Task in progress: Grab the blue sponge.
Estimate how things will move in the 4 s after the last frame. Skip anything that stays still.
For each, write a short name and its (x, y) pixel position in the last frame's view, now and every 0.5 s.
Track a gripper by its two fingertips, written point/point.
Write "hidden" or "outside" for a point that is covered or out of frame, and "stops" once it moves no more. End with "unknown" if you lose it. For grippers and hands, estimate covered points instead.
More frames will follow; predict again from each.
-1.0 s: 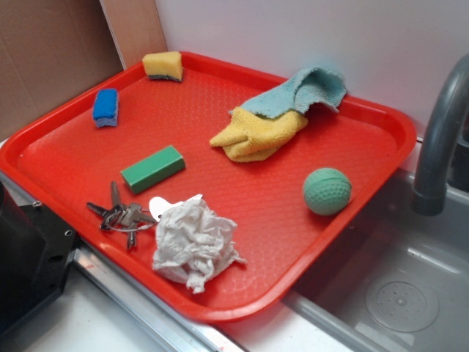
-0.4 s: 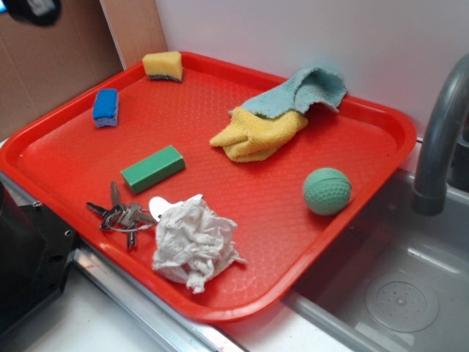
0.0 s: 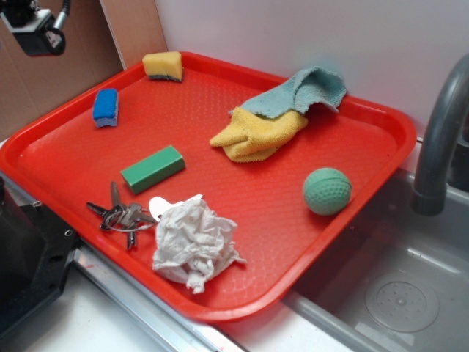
blue sponge: (106, 108) (106, 108) (106, 108) (107, 106) (108, 104) (109, 103) (99, 93) (77, 65) (67, 29)
robot's right gripper: (3, 53)/(56, 52) (4, 52)/(56, 51) (99, 105)/(146, 102) (90, 110)/(136, 108) (62, 79)/(110, 71) (82, 102)/(126, 96) (109, 108)/(140, 106) (77, 65)/(108, 64) (80, 35)/(110, 35)

